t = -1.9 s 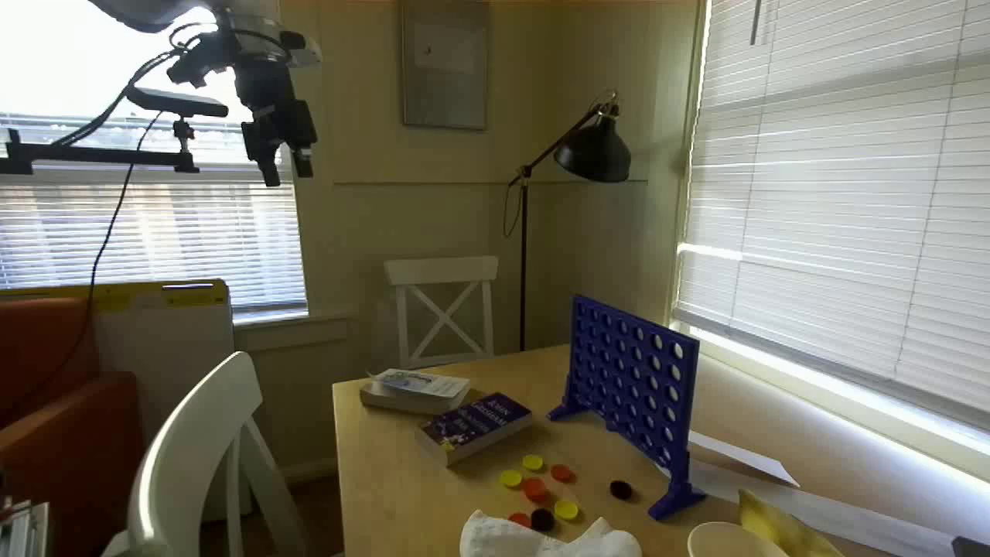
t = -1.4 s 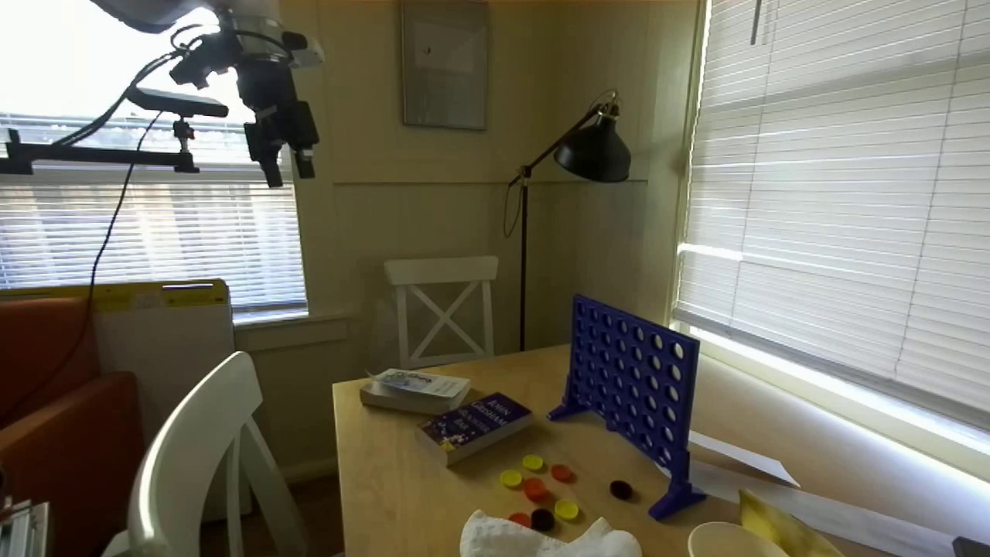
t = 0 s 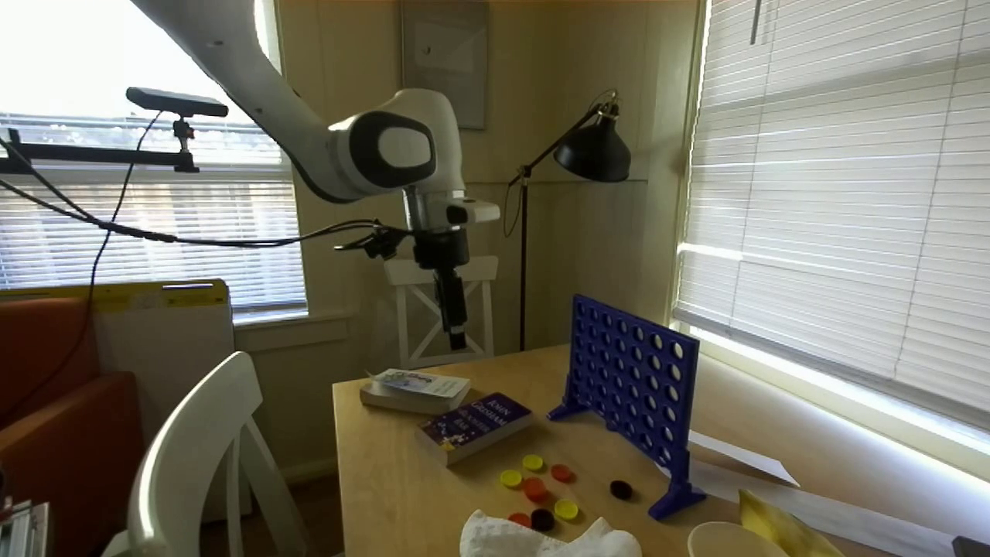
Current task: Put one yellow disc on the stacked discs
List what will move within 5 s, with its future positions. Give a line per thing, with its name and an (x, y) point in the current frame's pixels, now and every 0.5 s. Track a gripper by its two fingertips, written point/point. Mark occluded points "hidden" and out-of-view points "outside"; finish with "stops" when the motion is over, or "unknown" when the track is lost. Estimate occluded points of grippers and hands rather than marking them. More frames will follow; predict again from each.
yellow disc: (532, 463) (532, 463) (532, 463) (532, 463) (532, 463) (532, 463) (532, 463) (532, 462) (532, 458) (533, 452) (538, 442)
gripper: (461, 347)/(453, 331) (470, 356)/(462, 336) (498, 407)/(489, 377) (519, 441)/(510, 406) (523, 440)/(512, 405) (533, 455)/(517, 421) (540, 466)/(524, 435) (543, 469)/(530, 444) (545, 467)/(537, 454) (545, 463)/(538, 452) (555, 439)/(547, 428)

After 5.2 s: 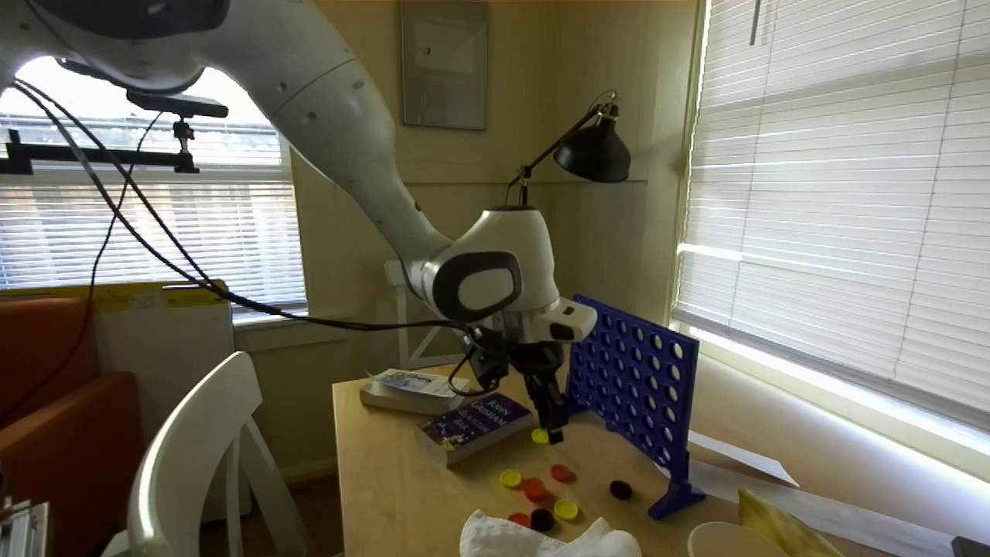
yellow disc: (541, 436) (537, 455) (534, 463) (531, 470) (529, 477) stops
gripper: (557, 440)/(549, 429) (554, 462)/(546, 449) (548, 470)/(541, 457) (544, 482)/(537, 468) (546, 483)/(539, 469) (547, 486)/(540, 472) (549, 490)/(540, 474) (558, 482)/(538, 447) (543, 466)/(524, 432) (525, 449)/(508, 417) (524, 455)/(511, 419)

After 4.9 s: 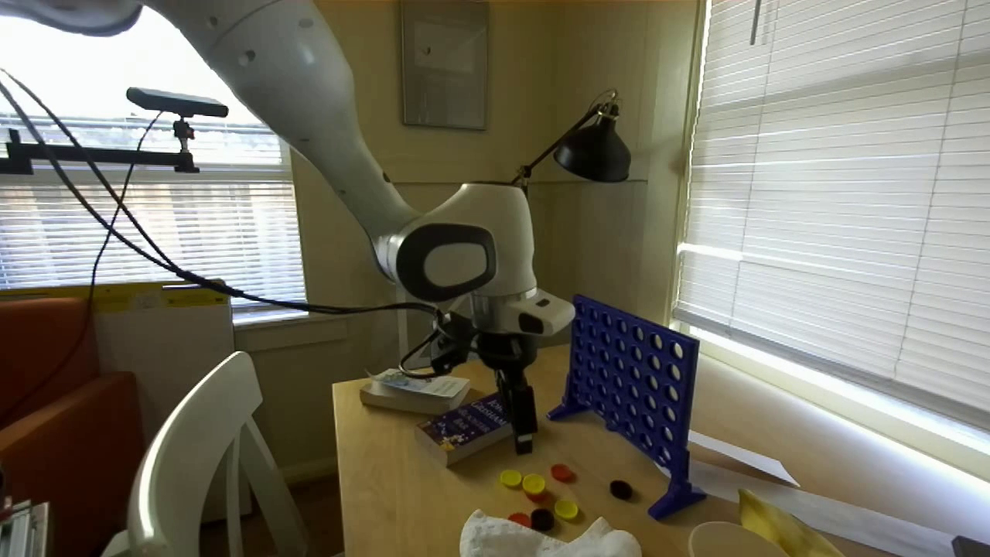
gripper: (525, 450)/(511, 416) (527, 476)/(517, 437) (538, 493)/(527, 452) (542, 498)/(531, 456) (543, 506)/(532, 465) (544, 504)/(534, 469) (547, 504)/(536, 470) (544, 509)/(533, 478) (542, 502)/(534, 480) stops

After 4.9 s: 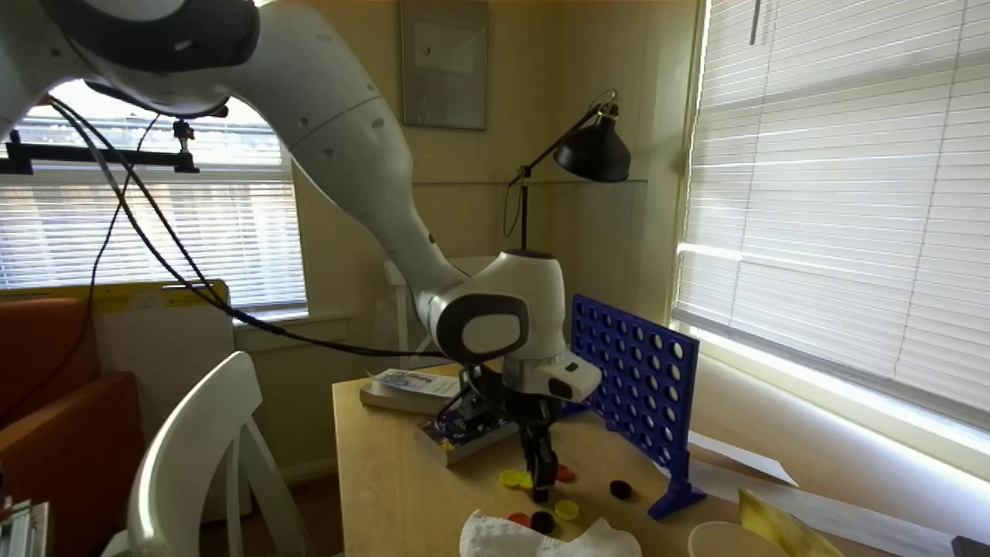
gripper: (541, 498)/(536, 482) (541, 498)/(536, 483) (533, 502)/(527, 486) (532, 503)/(526, 487) (537, 506)/(524, 474) (544, 488)/(522, 452) (555, 478)/(511, 449) (550, 474)/(493, 456) (548, 472)/(490, 456) (559, 465)/(499, 461) (557, 479)/(498, 480)

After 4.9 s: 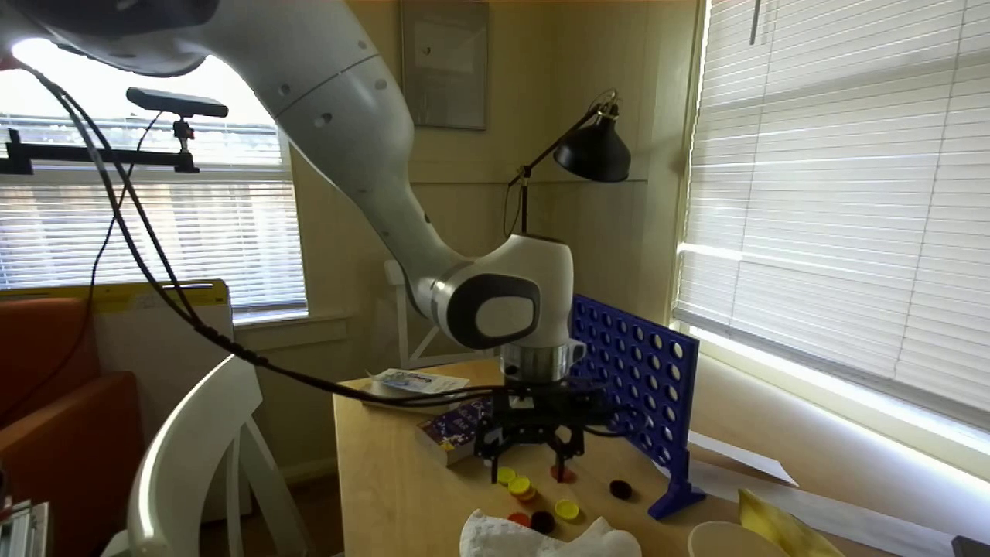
gripper: (557, 480)/(498, 481) (554, 477)/(496, 479) (550, 478)/(493, 482) (555, 482)/(496, 487) (551, 487)/(494, 490) (548, 495)/(497, 497) (544, 499)/(496, 500) (539, 492)/(499, 492) (543, 496)/(501, 494) (539, 498)/(505, 496) (535, 498)/(507, 496)

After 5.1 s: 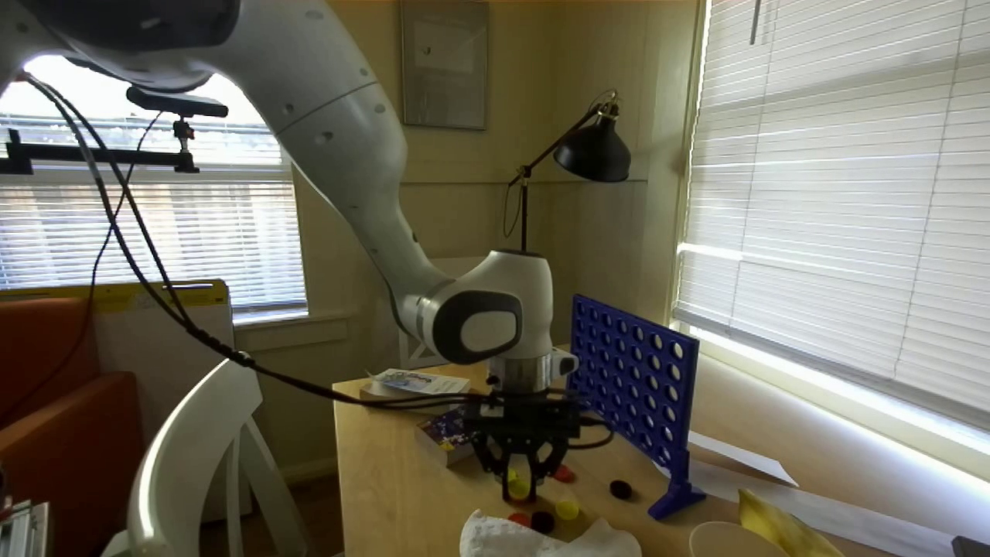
gripper: (533, 498)/(508, 496) (532, 498)/(509, 497) (539, 497)/(502, 494) (554, 485)/(494, 486) (533, 468)/(475, 456) (526, 465)/(478, 438) (531, 476)/(498, 438) (546, 475)/(518, 437) (541, 481)/(516, 441) (537, 489)/(516, 446) (541, 500)/(520, 457)

